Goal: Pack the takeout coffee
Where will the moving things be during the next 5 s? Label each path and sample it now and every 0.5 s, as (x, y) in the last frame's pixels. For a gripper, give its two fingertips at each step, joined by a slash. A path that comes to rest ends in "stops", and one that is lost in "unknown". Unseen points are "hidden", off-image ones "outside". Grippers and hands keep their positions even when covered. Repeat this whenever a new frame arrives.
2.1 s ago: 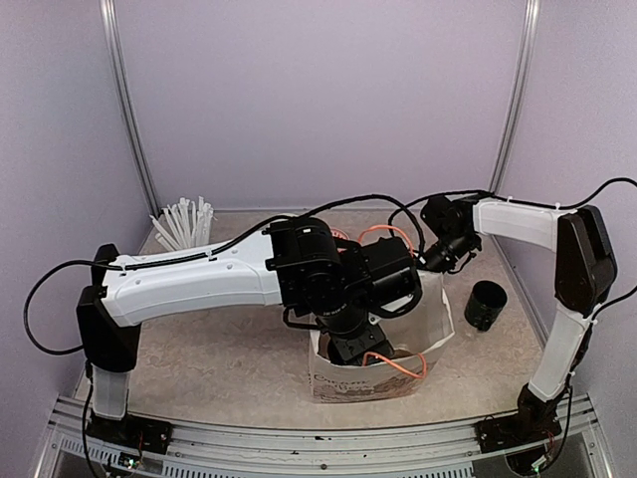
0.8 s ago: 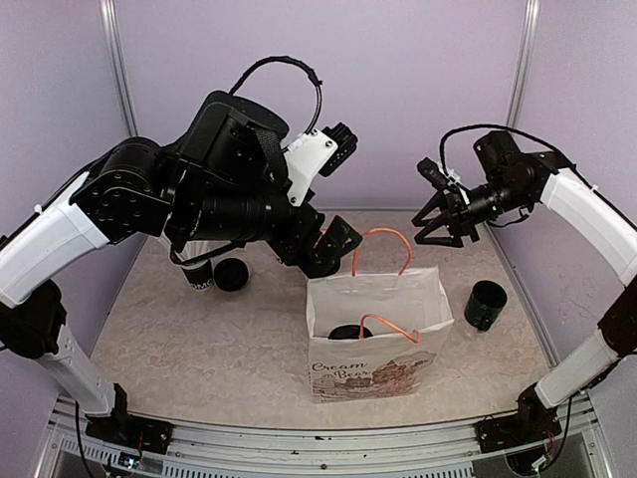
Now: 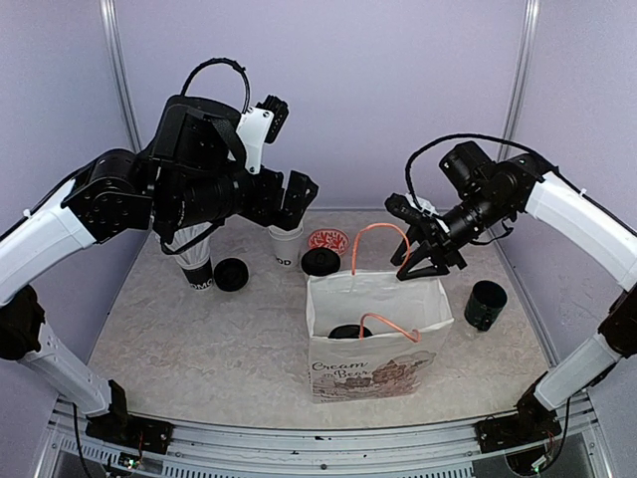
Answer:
white paper bag with orange handles: (376, 337) (375, 318) (375, 319) (376, 322) (379, 326) (379, 326) (378, 316) (380, 325) (381, 342) (380, 330) (379, 317)
white coffee cup with black lid: (346, 350) (345, 336) (345, 331) (345, 329) (346, 332) (347, 333) (353, 331) hidden hidden (355, 335) (355, 332)
robot's left gripper: (262, 172)/(315, 190) (259, 171)/(311, 188) (266, 174)/(316, 193) (285, 179)/(332, 203) (333, 239)/(364, 299) (341, 242)/(370, 299) (351, 256)/(372, 307) (368, 296)/(382, 354) (369, 326)/(383, 386) (356, 287)/(379, 340) (353, 273)/(382, 322)
robot's right gripper: (399, 276)/(394, 263) (392, 257)/(392, 256) (403, 269)/(399, 257) (408, 306)/(399, 290) (407, 309)/(399, 293) (405, 299)/(397, 283) (414, 257)/(408, 238) (421, 233)/(420, 216) (418, 236)/(416, 220) (434, 267)/(422, 239) (422, 301)/(406, 266)

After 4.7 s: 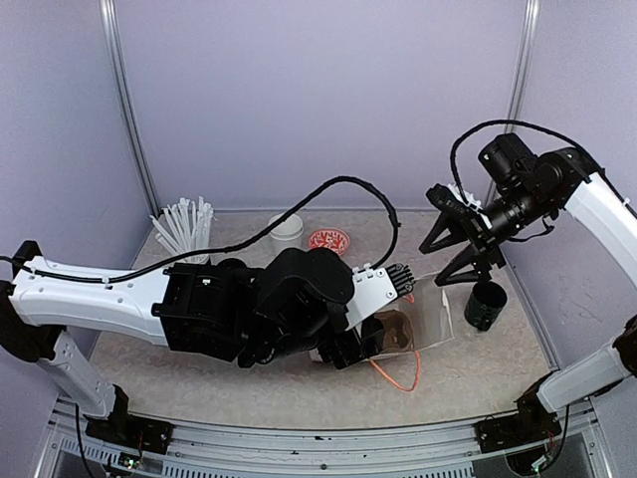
white paper bag with orange handles: (379, 320) (378, 316) (377, 311) (376, 310) (374, 306) (372, 303) (372, 305) (372, 310) (377, 317) (378, 330) (378, 363)
white coffee cup with black lid: (355, 335) (354, 331) (353, 327) (352, 325) (351, 322) (349, 319) (351, 322) (351, 330) hidden hidden hidden
robot's left gripper: (356, 279)/(382, 331) (351, 271)/(381, 319) (350, 270)/(380, 317) (347, 267)/(378, 313) (337, 260)/(370, 303) (332, 257)/(366, 299) (344, 266)/(369, 307) (371, 278)/(387, 312) (367, 299)/(378, 338) (357, 315)/(367, 359) (352, 337)/(364, 385)
robot's right gripper: (436, 282)/(422, 251) (412, 297)/(399, 261) (392, 279)/(388, 261) (390, 285)/(385, 259) (393, 289)/(385, 257) (383, 262)/(382, 254) (383, 255)/(383, 254) (390, 256)/(390, 256) (395, 258)/(395, 257) (395, 269)/(395, 268) (418, 287)/(403, 257)

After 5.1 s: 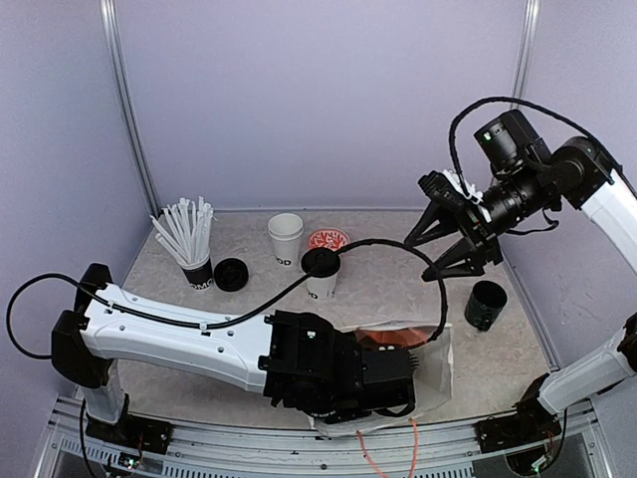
white paper bag with orange handles: (378, 374) (368, 370) (368, 360) (367, 353) (365, 344) (363, 331) (364, 319) (363, 307) stops
white coffee cup with black lid: hidden hidden hidden hidden hidden hidden hidden (382, 271) (377, 214) (372, 198) (379, 347)
brown cardboard cup carrier: hidden hidden (362, 346) (362, 342) (362, 342) (361, 341) (359, 335) (355, 331) hidden hidden hidden
robot's left gripper: (342, 350)/(353, 397) (336, 348)/(345, 396) (340, 334)/(345, 382) (341, 327)/(342, 374) (346, 320)/(345, 365) (350, 319)/(348, 361) (357, 302)/(361, 343) (375, 241)/(392, 285) (365, 173)/(391, 211) (357, 153)/(382, 204) (376, 331)/(383, 383)
robot's right gripper: (423, 277)/(407, 245) (423, 272)/(408, 240) (420, 254)/(418, 240) (396, 294)/(397, 286) (382, 309)/(381, 301) (381, 314)/(380, 306) (389, 310)/(389, 303) (396, 304)/(396, 297) (402, 272)/(403, 265) (429, 227)/(431, 216) (453, 250)/(450, 230)

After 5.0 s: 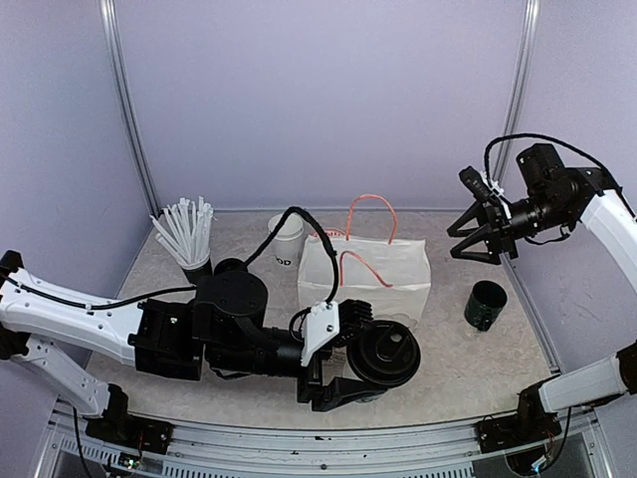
white paper bag with orange handles: (363, 304) (360, 301) (354, 296) (352, 296) (350, 296) (356, 294) (361, 291) stops
white coffee cup with black lid: (379, 361) (388, 384) (380, 390) (377, 391) (389, 397) (398, 393) (402, 389) (399, 389) (389, 391) (380, 351) (383, 346)
robot's left gripper: (378, 334)/(385, 387) (385, 374)/(390, 417) (377, 370)/(383, 411) (373, 369)/(381, 413) (365, 375)/(371, 418) (378, 367)/(393, 415) (402, 365)/(423, 407) (390, 378)/(406, 415) (367, 384)/(379, 416) (362, 348)/(379, 384) (368, 345)/(384, 381)
robot's right gripper: (452, 253)/(449, 233) (444, 293)/(435, 267) (429, 366)/(410, 333) (411, 388)/(388, 350) (400, 400)/(376, 362) (418, 393)/(397, 353) (440, 366)/(429, 324) (436, 359)/(426, 316) (430, 339)/(419, 295) (427, 339)/(403, 288) (422, 346)/(398, 298)

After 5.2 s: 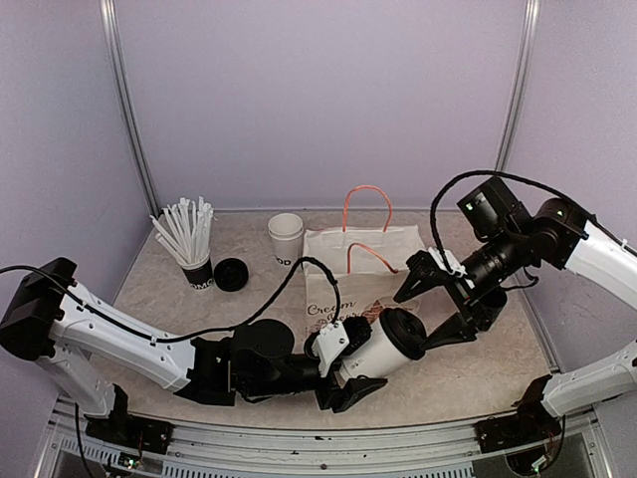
white paper bag with orange handles: (364, 292) (364, 292) (364, 292) (364, 292) (364, 292) (364, 292) (364, 292) (364, 292) (364, 295) (365, 301) (375, 323)
white coffee cup with black lid: (383, 346) (383, 346) (399, 341) (425, 330) (453, 296) (454, 218) (424, 220) (397, 232) (384, 257) (388, 289) (409, 320)
robot's left gripper: (368, 345)/(385, 381) (369, 344)/(386, 381) (358, 340)/(386, 386) (335, 199)/(379, 238) (325, 198)/(353, 226) (330, 210)/(344, 230) (335, 226)/(342, 236) (337, 230)/(342, 237) (342, 230)/(347, 238) (339, 210)/(355, 235) (305, 184)/(326, 202)
robot's right gripper: (420, 348)/(396, 301) (419, 351)/(396, 309) (420, 348)/(403, 313) (451, 339)/(444, 309) (473, 308)/(471, 277) (470, 199)/(474, 166) (442, 212)/(435, 172) (417, 240)/(409, 203) (402, 266)/(392, 231) (405, 302)/(392, 267) (430, 332)/(414, 296)

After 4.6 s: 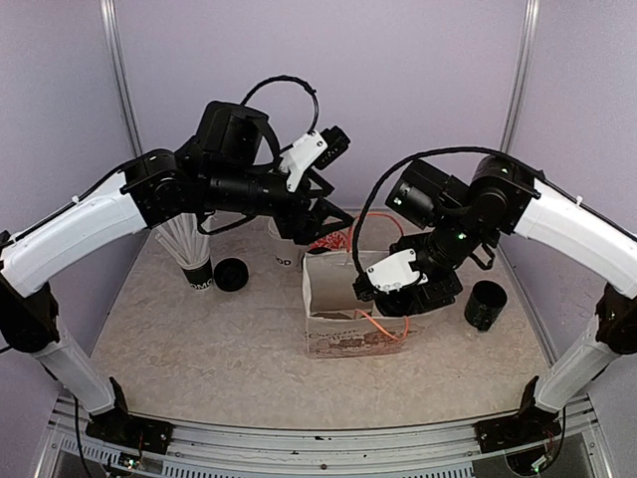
white paper bag with orange handles: (365, 305) (378, 329) (384, 350) (382, 344) (384, 351) (384, 352) (386, 353) (386, 350) (385, 345) (380, 339) (372, 335)
white coffee cup with black lid: (390, 304) (416, 326) (420, 332) (412, 325) (411, 335) (405, 335) (406, 337) (403, 334) (399, 329) (393, 327) (385, 329)
brown cardboard cup carrier: (358, 329) (372, 337) (384, 341) (381, 339) (385, 342) (385, 343) (388, 346) (386, 343) (383, 339) (377, 339) (367, 345)
robot's left gripper: (330, 191)/(349, 220) (317, 214)/(336, 230) (330, 252)/(347, 268) (332, 280)/(347, 297) (336, 288)/(350, 305) (335, 298)/(348, 314) (335, 301)/(348, 317) (333, 304)/(346, 319) (332, 303)/(345, 318) (329, 304)/(342, 319) (313, 300)/(327, 315)
robot's right gripper: (410, 313)/(396, 277) (435, 337)/(418, 300) (442, 355)/(423, 320) (429, 346)/(414, 310) (435, 354)/(418, 320) (426, 353)/(411, 319) (423, 356)/(409, 323) (422, 348)/(408, 316) (417, 349)/(403, 317) (407, 346)/(393, 313) (400, 356)/(384, 326)

